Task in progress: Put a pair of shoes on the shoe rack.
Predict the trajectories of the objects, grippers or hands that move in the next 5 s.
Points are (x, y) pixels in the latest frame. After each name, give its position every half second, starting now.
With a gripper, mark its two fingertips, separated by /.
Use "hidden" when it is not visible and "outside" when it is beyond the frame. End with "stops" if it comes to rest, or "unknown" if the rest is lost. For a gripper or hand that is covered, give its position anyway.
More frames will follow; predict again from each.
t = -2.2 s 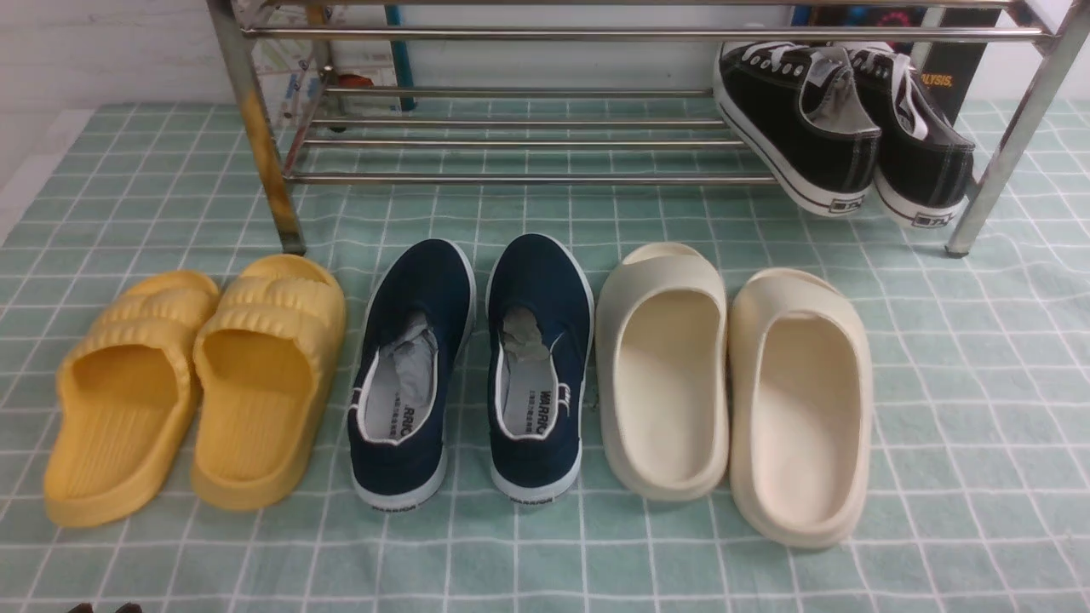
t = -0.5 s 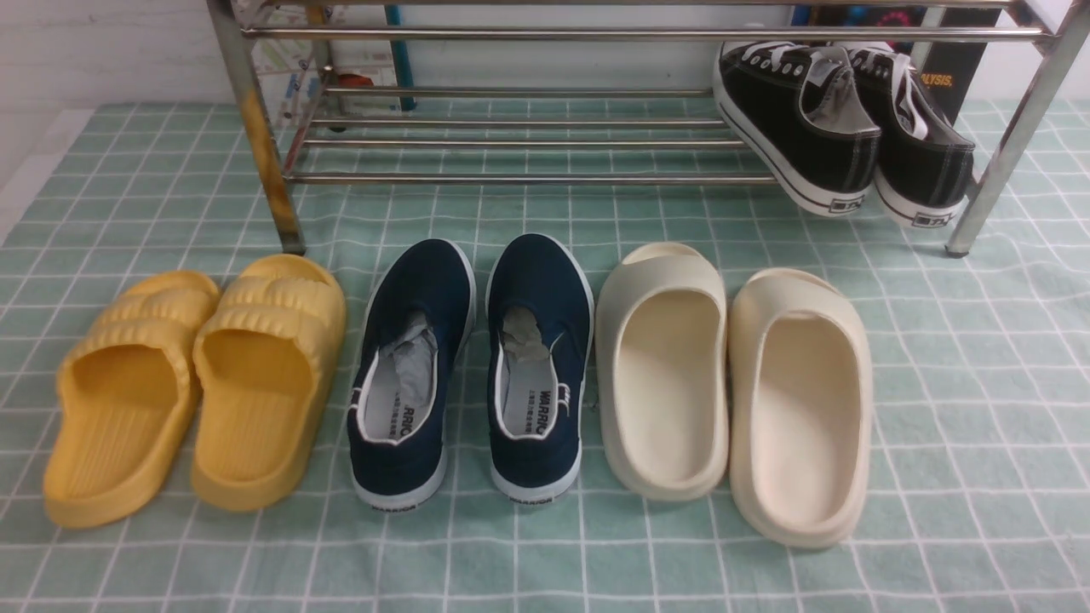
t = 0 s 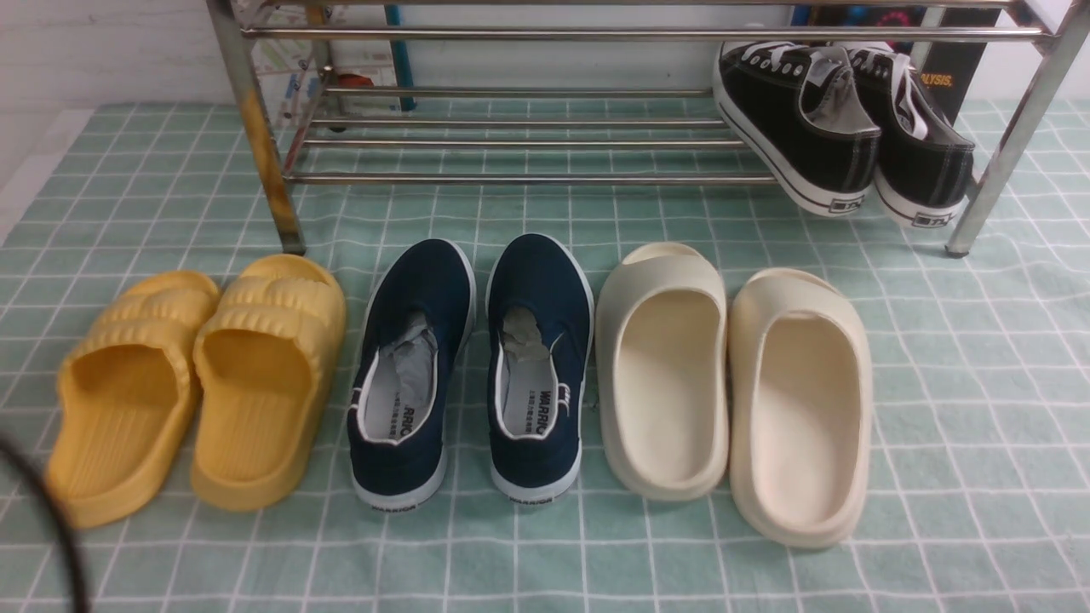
navy slip-on shoe: (410, 371) (410, 371) (410, 371) (410, 371) (410, 371) (410, 371) (410, 371) (409, 265) (432, 166) (444, 118) (440, 123)
robot's left gripper: outside (274, 430)/(274, 430) (344, 374)/(347, 374) (335, 405)/(390, 395) (349, 348)/(349, 348) (359, 332)/(359, 332) (366, 421)/(415, 421) (370, 335)/(373, 334) (404, 197)/(407, 197) (418, 139)/(420, 138) (405, 126)/(438, 120)

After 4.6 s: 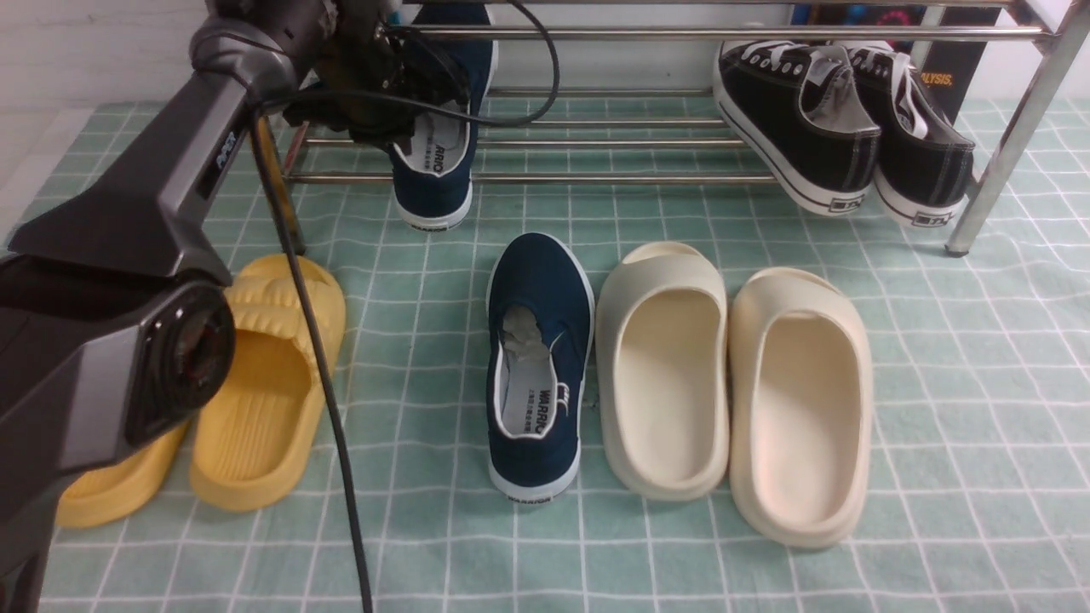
navy slip-on shoe: (538, 368) (538, 368) (538, 368) (538, 368) (536, 366) (538, 162) (540, 126) stops
robot's left gripper: (418, 137)/(420, 136) (398, 124)/(439, 117) (422, 42)/(476, 23) (494, 370)/(550, 364) (507, 381)/(511, 380) (520, 168)/(522, 167) (531, 133)/(532, 133) (523, 127)/(528, 125) (505, 101)/(547, 81) (508, 112)/(525, 107) (561, 85)/(568, 84)

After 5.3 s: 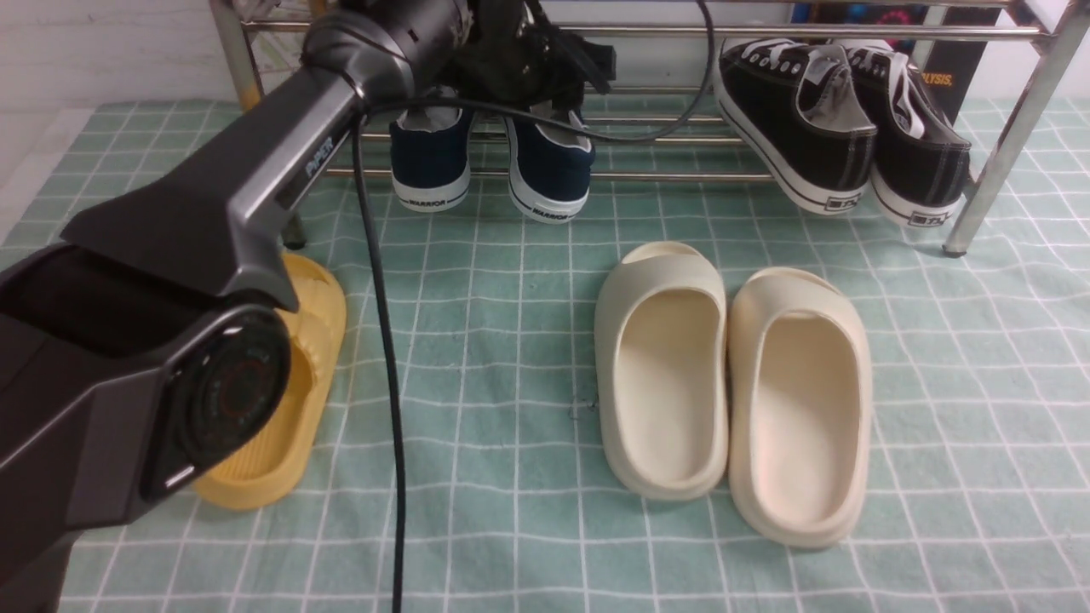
robot's left gripper: (534, 93)/(590, 89) (544, 138)/(546, 138) (520, 117)/(521, 117) (508, 117)/(526, 112) (474, 101)/(525, 94) (457, 82)/(462, 82) (390, 2)/(390, 2) (239, 203)/(239, 203) (5, 256)/(5, 256) (72, 397)/(75, 398) (30, 496)/(34, 497)

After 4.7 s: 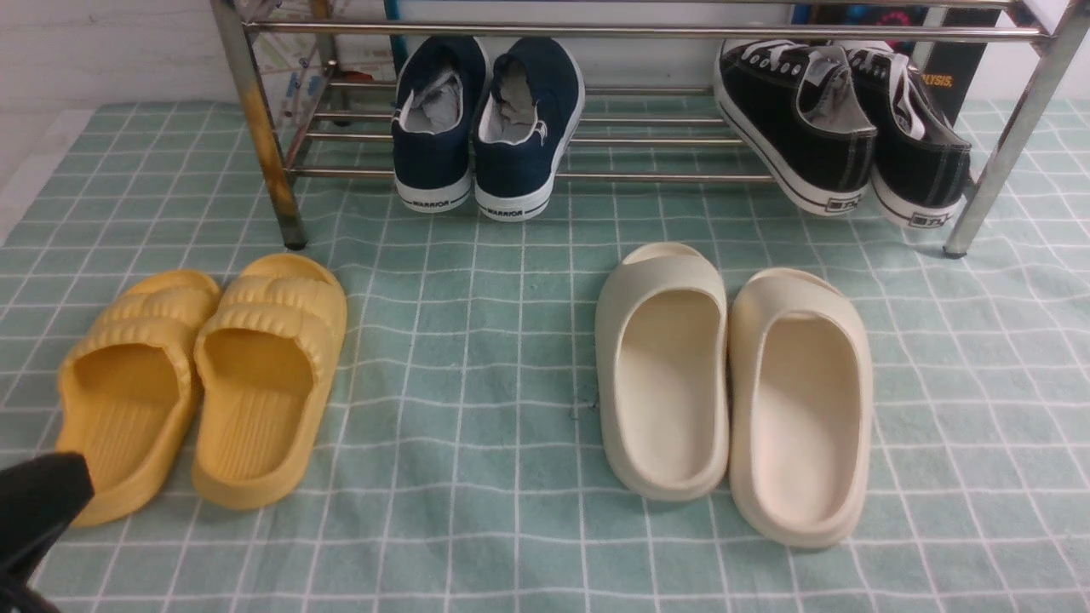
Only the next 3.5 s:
robot's left gripper: (77, 458)/(80, 458) (13, 470)/(17, 470) outside outside stops

